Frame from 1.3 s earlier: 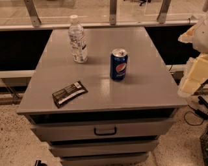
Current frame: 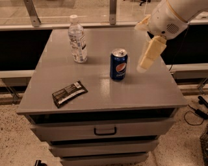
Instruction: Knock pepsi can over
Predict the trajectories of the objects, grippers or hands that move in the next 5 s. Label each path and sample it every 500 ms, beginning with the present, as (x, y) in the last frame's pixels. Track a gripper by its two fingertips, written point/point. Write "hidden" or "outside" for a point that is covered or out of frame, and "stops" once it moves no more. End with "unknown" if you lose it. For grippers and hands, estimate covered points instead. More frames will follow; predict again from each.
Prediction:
robot gripper with cream fingers: (140, 70)/(136, 28) (133, 70)/(130, 31) (131, 70)/(129, 33) (130, 71)/(130, 34) (127, 70)/(128, 35) (123, 71)/(125, 37) (120, 75)/(123, 42) (118, 79)/(120, 45) (116, 82)/(118, 47) (115, 83)/(118, 50) (112, 81)/(115, 54)

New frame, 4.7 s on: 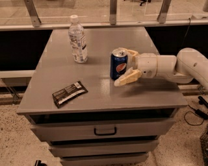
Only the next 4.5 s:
blue Pepsi can: (119, 65) (118, 65) (120, 65) (123, 63) (127, 59) (131, 59) (135, 65) (138, 70) (139, 74) (137, 79)
robot gripper with cream fingers: (115, 84)/(118, 50) (111, 78)/(114, 56) (112, 73)/(115, 58) (116, 70)/(118, 56) (121, 69)/(122, 55) (127, 70)/(126, 56) (134, 75)/(131, 60) (137, 80)/(135, 65) (140, 85)/(137, 69) (138, 90)/(136, 74)

